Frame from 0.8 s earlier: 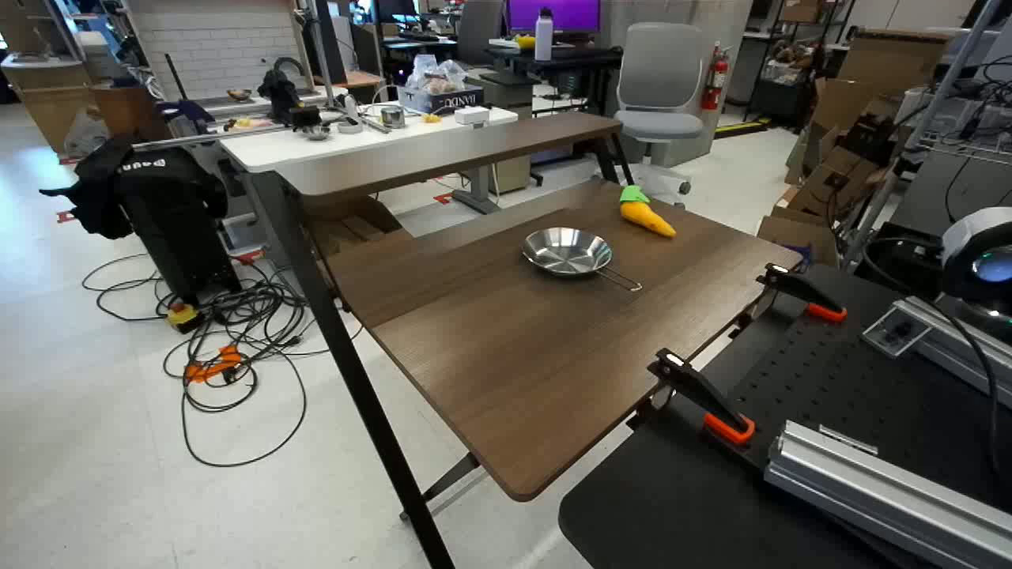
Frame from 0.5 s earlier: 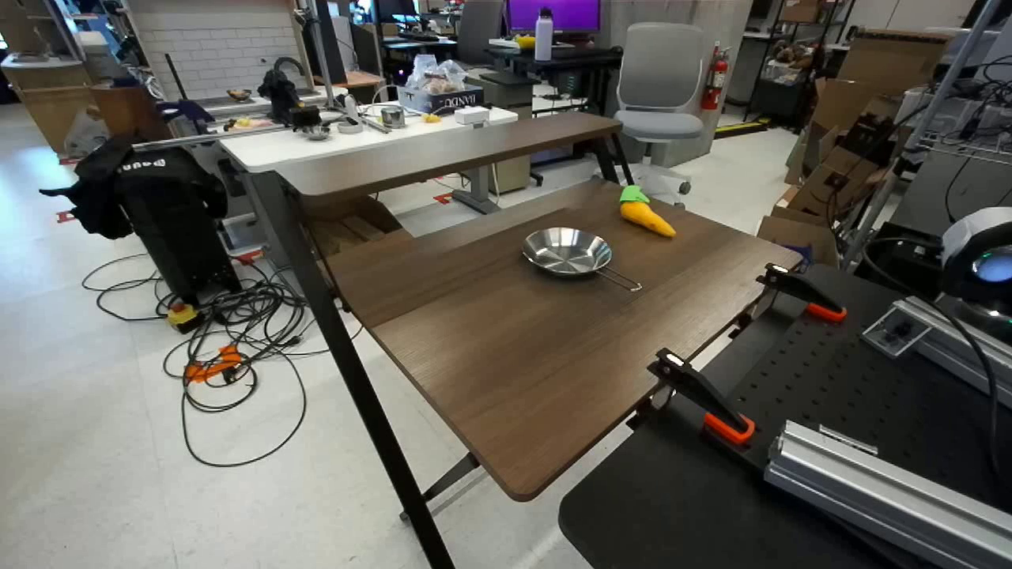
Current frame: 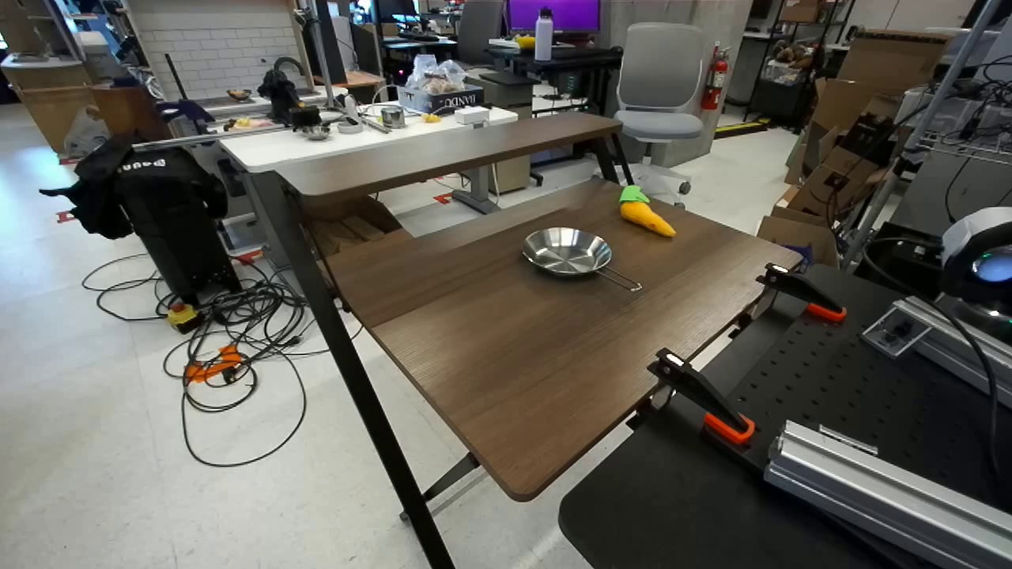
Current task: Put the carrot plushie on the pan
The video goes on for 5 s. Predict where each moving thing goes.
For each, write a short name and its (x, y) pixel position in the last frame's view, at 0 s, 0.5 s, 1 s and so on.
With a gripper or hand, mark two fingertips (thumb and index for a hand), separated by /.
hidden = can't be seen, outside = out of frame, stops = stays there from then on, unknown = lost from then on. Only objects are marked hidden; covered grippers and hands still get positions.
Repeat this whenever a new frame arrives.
human hand: outside (996, 24)/(985, 54) (968, 34)/(960, 61) (919, 58)/(916, 82) (883, 82)/(883, 104) (859, 102)/(858, 124) (839, 119)/(839, 140) (837, 132)/(837, 151) (860, 114)/(859, 135) (888, 88)/(886, 112) (917, 62)/(914, 89)
gripper: outside (843, 52)/(799, 60) (801, 116)/(756, 128) (756, 132)/(713, 145) (733, 147)/(694, 162) (702, 163)/(666, 178) (675, 185)/(642, 201) (663, 198)/(630, 215) (654, 212)/(631, 223) (643, 216)/(637, 219) (634, 201)/(629, 203)

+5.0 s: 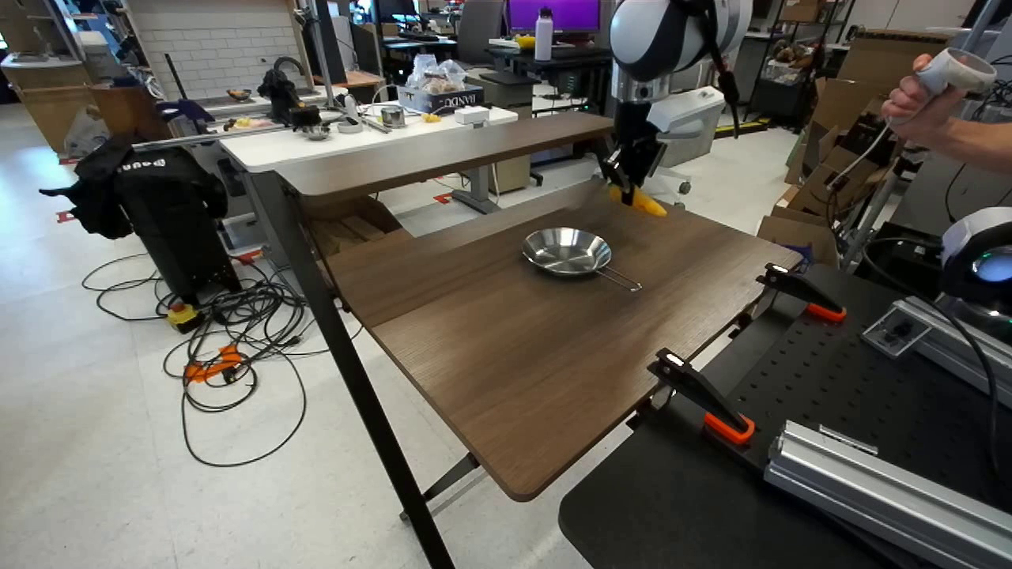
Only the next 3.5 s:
orange carrot plushie: (634, 196) (617, 195) (600, 195) (583, 195) (577, 217) (564, 247) stops
human hand: (917, 62)/(914, 89) (914, 67)/(912, 96) (911, 72)/(910, 104) (907, 78)/(908, 111) (908, 75)/(910, 110) (937, 56)/(932, 93) (996, 14)/(987, 52) (1007, 31)/(991, 48)
gripper: (634, 201)/(629, 203) (614, 178)/(610, 180) (592, 183)/(588, 185) (579, 200)/(575, 203) (584, 207)/(571, 217) (593, 196)/(562, 217) (596, 180)/(563, 201) (607, 150)/(573, 171)

